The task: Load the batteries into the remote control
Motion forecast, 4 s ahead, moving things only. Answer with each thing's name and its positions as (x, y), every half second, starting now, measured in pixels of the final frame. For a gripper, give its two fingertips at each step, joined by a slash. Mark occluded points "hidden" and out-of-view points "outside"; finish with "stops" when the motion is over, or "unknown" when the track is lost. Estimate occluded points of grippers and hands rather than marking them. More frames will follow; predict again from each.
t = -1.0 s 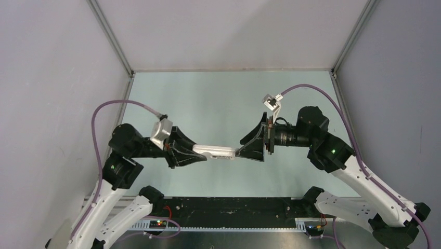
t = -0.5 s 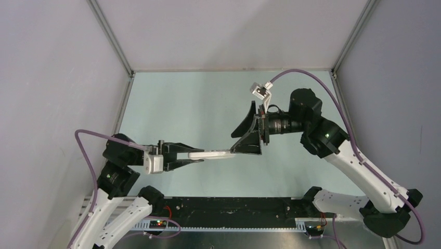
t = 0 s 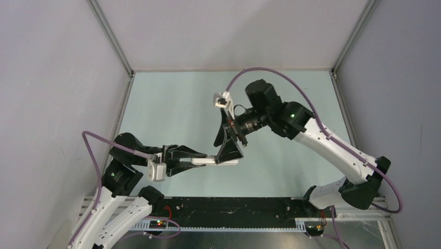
white remote control: (214, 162) (214, 163) (214, 164) (218, 155) (232, 139) (262, 136) stops
robot's left gripper: (207, 157)/(207, 163) (207, 158)/(206, 164) (207, 158)/(206, 165) (205, 140)/(206, 169) (188, 119)/(203, 139) (186, 128)/(203, 133) (186, 134)/(202, 135) (184, 138)/(201, 138) (172, 140)/(190, 137)
robot's right gripper: (216, 161)/(215, 145) (218, 168)/(215, 154) (218, 168)/(216, 161) (217, 162)/(216, 156) (228, 141)/(234, 139) (257, 138)/(268, 138) (261, 139)/(271, 139) (255, 140)/(271, 140) (271, 124)/(292, 128)

